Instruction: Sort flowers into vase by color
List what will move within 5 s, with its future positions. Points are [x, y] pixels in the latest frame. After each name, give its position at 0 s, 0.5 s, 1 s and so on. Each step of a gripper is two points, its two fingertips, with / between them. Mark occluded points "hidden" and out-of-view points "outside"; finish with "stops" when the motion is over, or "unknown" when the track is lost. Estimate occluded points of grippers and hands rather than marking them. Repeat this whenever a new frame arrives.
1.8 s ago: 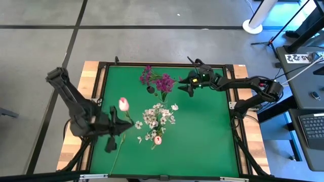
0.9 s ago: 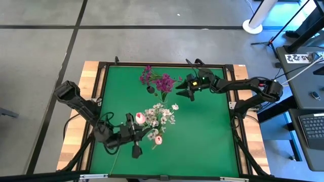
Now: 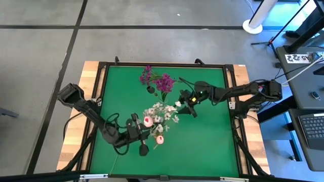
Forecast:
robot's right gripper: [175, 113]/[173, 107] [176, 116]/[173, 110] [176, 116]/[173, 110] [176, 116]/[173, 110] [177, 121]/[174, 114] [176, 126]/[173, 118] stops

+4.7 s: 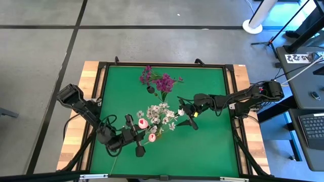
robot's left gripper: [152, 126]/[152, 126] [152, 126]/[152, 126] [153, 127]/[153, 127] [153, 127]/[153, 127] [152, 127]/[152, 127] [155, 128]/[155, 128] [152, 128]/[152, 128] [152, 129]/[152, 129] [152, 129]/[152, 129] [152, 129]/[152, 130] [147, 128]/[149, 134]

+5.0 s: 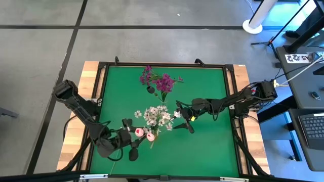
black tulip: [121, 144] [121, 144] [121, 144] [121, 144] [121, 144] [122, 144] [122, 144] [121, 143] [120, 140] [120, 130] [120, 115]
robot's left gripper: [147, 128]/[149, 134] [135, 131]/[138, 139] [121, 138]/[123, 147] [127, 138]/[129, 143] [119, 135]/[123, 139] [119, 138]/[123, 142] [121, 139]/[126, 142] [120, 138]/[124, 141] [121, 137]/[121, 137] [119, 124]/[119, 124] [123, 113]/[123, 113]
robot's right gripper: [173, 128]/[169, 121] [173, 128]/[170, 121] [173, 128]/[170, 121] [173, 128]/[170, 121] [173, 128]/[170, 121] [173, 128]/[170, 121] [173, 128]/[169, 120] [172, 128]/[169, 120] [172, 127]/[169, 120] [172, 127]/[169, 119] [177, 123]/[174, 114]

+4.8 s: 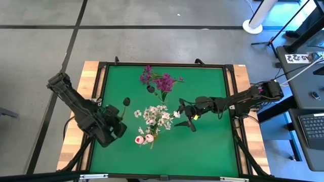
black tulip: [119, 123] [121, 102] [118, 90] [123, 82] [134, 80] [145, 80] [152, 81] [153, 82] [154, 83] [156, 79] [169, 74]
robot's left gripper: [121, 119]/[121, 119] [123, 104]/[123, 104] [119, 90]/[119, 90] [127, 86]/[127, 86] [136, 81]/[136, 81] [150, 81]/[150, 81] [154, 82]/[154, 82] [155, 83]/[155, 83] [155, 84]/[155, 84] [154, 83]/[154, 84] [135, 79]/[138, 85]
robot's right gripper: [174, 126]/[171, 118] [182, 117]/[179, 108] [184, 107]/[182, 97] [165, 105]/[163, 94] [160, 96]/[155, 86] [159, 95]/[155, 85] [157, 93]/[154, 83] [157, 92]/[154, 84] [156, 90]/[156, 90] [157, 88]/[157, 88] [168, 81]/[168, 81]

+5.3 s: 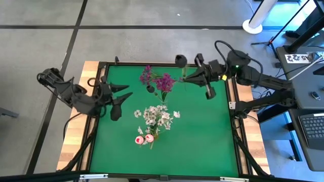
black tulip: [184, 74] [185, 78] [186, 81] [176, 85] [165, 88] [162, 90] [161, 92] stops
robot's left gripper: [129, 86]/[132, 92] [125, 91]/[128, 96] [127, 94]/[130, 98] [130, 98]/[132, 101] [130, 98]/[132, 102] [130, 98]/[132, 102] [130, 99]/[133, 103] [130, 98]/[132, 102] stops
robot's right gripper: [183, 79]/[183, 79] [183, 80]/[183, 80] [185, 84]/[185, 84] [173, 87]/[173, 87] [164, 90]/[164, 90] [162, 96]/[162, 95] [168, 103]/[165, 97] [181, 105]/[177, 98] [185, 87]/[187, 80] [174, 75]/[176, 70] [169, 80]/[171, 75]

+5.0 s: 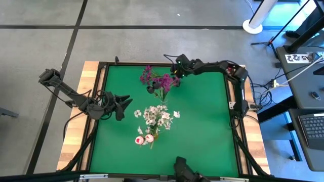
purple flower sprig: [157, 77] [157, 77] [159, 76] [164, 63] [165, 51] [164, 42] [172, 58] [181, 74] [183, 81] [171, 83] [164, 83]
robot's right gripper: [169, 80]/[171, 75] [172, 83]/[173, 79] [179, 82]/[179, 82] [183, 74]/[183, 73] [184, 65]/[184, 65] [182, 60]/[182, 60] [186, 75]/[186, 75] [184, 88]/[184, 88] [178, 94]/[178, 94] [171, 95]/[171, 95] [167, 95]/[167, 95]

